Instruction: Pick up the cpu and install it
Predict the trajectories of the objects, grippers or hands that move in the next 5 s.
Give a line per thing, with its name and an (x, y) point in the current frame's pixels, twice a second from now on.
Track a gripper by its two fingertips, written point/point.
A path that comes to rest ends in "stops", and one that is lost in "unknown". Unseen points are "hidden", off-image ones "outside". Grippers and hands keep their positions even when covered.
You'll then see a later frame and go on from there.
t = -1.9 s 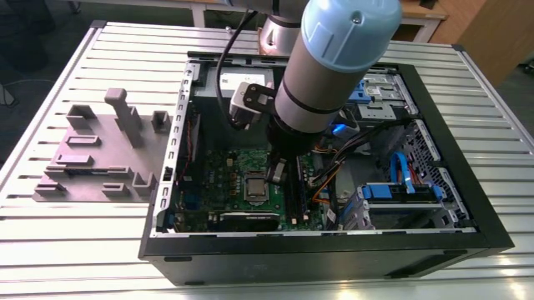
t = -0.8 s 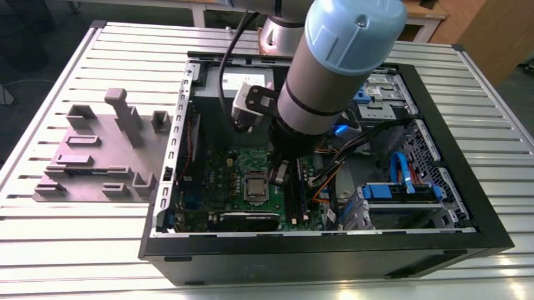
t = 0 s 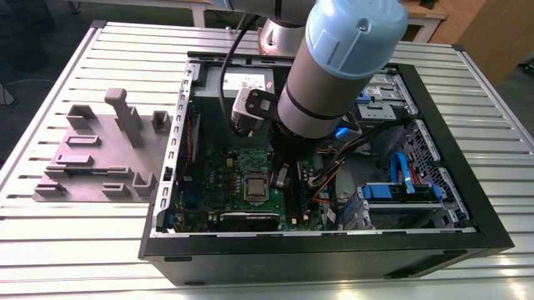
gripper: (276, 177)/(276, 178) (276, 179)/(276, 180) (276, 181)/(276, 181) (276, 183)/(276, 183) (276, 184)/(276, 184) (276, 185)/(276, 185) (277, 185)/(277, 186) (278, 186)/(278, 187) stops

